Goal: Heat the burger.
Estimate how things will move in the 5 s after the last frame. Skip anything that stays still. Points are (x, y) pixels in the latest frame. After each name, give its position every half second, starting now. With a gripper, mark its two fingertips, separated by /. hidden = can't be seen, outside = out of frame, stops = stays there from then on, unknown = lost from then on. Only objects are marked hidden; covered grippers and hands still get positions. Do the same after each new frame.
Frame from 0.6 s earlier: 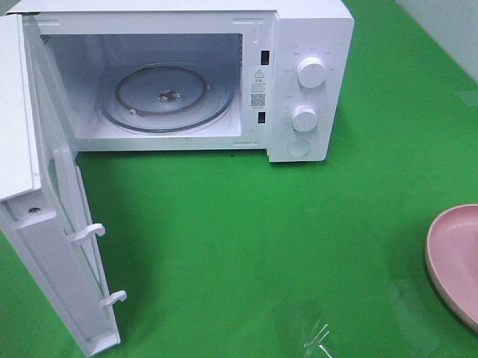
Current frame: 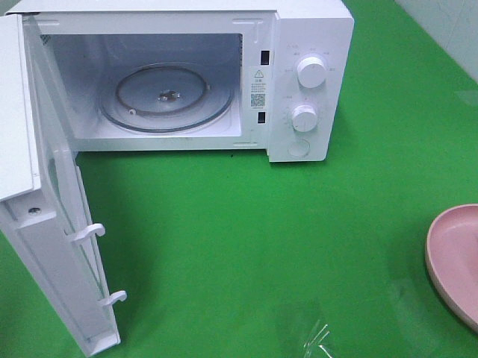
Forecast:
white microwave door: (49, 179) (49, 179) (49, 179) (49, 179) (58, 175) (85, 163) (119, 141) (144, 111) (151, 97) (151, 92) (151, 91)
black robot gripper: outside outside outside outside outside outside (97, 138)/(105, 176) (155, 115)/(168, 148) (191, 89)/(209, 117) (215, 77)/(234, 102) (227, 92)/(242, 108)

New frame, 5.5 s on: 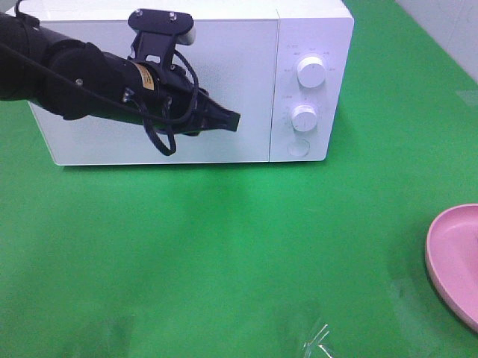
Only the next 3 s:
black robot gripper: (230, 119)/(238, 122) (216, 187)/(206, 230) outside outside outside outside outside

